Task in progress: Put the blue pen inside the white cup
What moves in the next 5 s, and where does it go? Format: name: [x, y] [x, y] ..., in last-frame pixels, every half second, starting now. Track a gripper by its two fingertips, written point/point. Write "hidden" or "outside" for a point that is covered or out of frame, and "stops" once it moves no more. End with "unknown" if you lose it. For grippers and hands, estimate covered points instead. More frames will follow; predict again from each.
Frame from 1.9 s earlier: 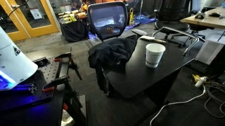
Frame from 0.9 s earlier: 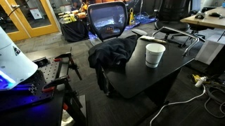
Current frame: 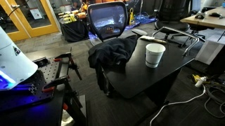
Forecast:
gripper: outside [145, 4]/[132, 4] [156, 12]/[142, 11] [162, 22]/[148, 20] [163, 24]/[149, 21] [163, 28]/[150, 25] [163, 39]/[151, 35] [164, 46]/[153, 41] [163, 49]/[152, 44] [163, 50]/[152, 45] [164, 52]/[153, 47]

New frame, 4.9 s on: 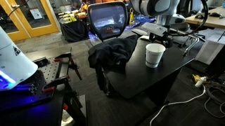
blue pen: [155, 53] [155, 53] hidden [158, 46] [158, 37] [155, 30] [151, 26] [147, 23] [150, 22] [161, 20] [169, 16]
gripper: [164, 52]/[153, 46] [163, 54]/[154, 49] [162, 52]/[159, 50] [162, 48]/[161, 47] [165, 34]/[163, 34] [163, 25]/[162, 24] [154, 19]/[152, 19] [153, 20]/[151, 20] [158, 18]/[156, 18] [170, 14]/[169, 14] [180, 9]/[179, 9]

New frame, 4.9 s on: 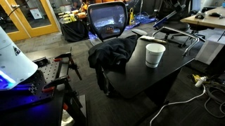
blue pen: [169, 16] [169, 16] [170, 19] [170, 22] [169, 27] [170, 32] [169, 37] [167, 40] [165, 43] [152, 51] [152, 52]
gripper: [180, 10]/[178, 9] [179, 9]/[179, 9] [178, 13]/[178, 12] [180, 15]/[180, 15] [180, 19]/[181, 19] [181, 26]/[181, 26] [180, 32]/[180, 32] [176, 36]/[176, 36] [173, 38]/[173, 38] [172, 35]/[172, 34] [173, 22]/[172, 23]

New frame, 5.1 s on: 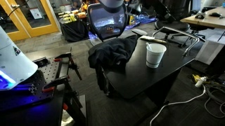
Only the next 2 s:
gripper: [174, 21]/[172, 22] [174, 11]/[167, 16] [165, 12]/[156, 17] [159, 14]/[148, 17] [157, 18]/[147, 19]

